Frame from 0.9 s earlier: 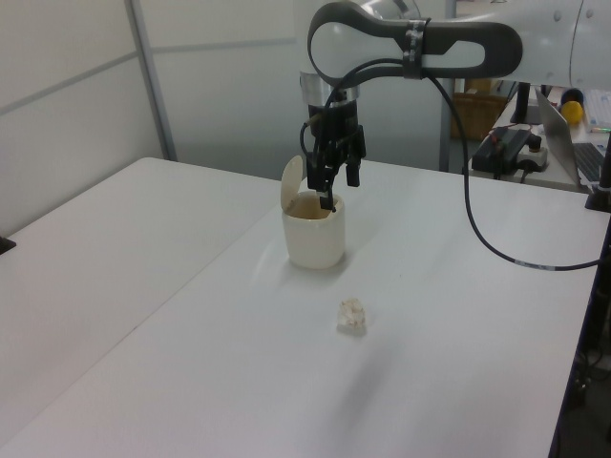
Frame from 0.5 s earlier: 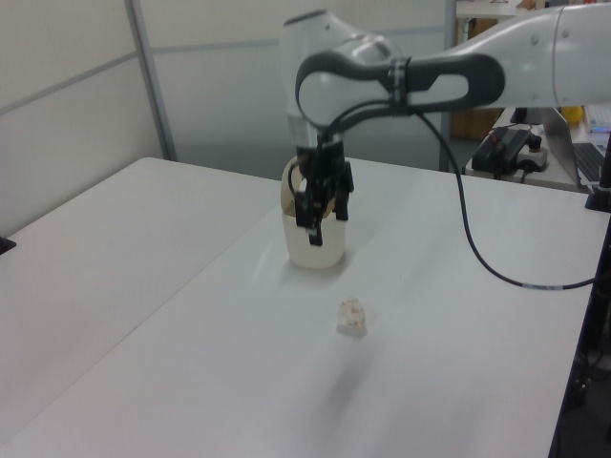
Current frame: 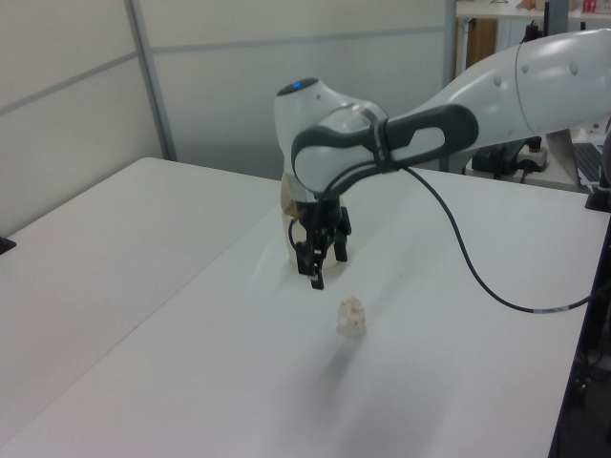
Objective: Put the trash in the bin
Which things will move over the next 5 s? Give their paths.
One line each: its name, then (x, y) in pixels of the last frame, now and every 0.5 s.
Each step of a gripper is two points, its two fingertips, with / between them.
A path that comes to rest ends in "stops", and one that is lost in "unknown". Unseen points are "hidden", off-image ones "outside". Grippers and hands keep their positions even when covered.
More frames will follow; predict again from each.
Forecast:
crumpled white paper: (351, 316) (351, 316) (352, 316) (348, 305) (327, 255) (325, 197) (321, 190) (318, 211) hidden hidden hidden
gripper: (342, 261)/(320, 286) (356, 282)/(336, 310) (366, 298)/(347, 328) (360, 305)/(347, 324) (328, 251)/(318, 259) (335, 196)/(324, 201) (325, 191)/(317, 193) (333, 189)/(307, 196) (352, 193)/(318, 208) (389, 173)/(361, 194) (403, 164)/(381, 187)

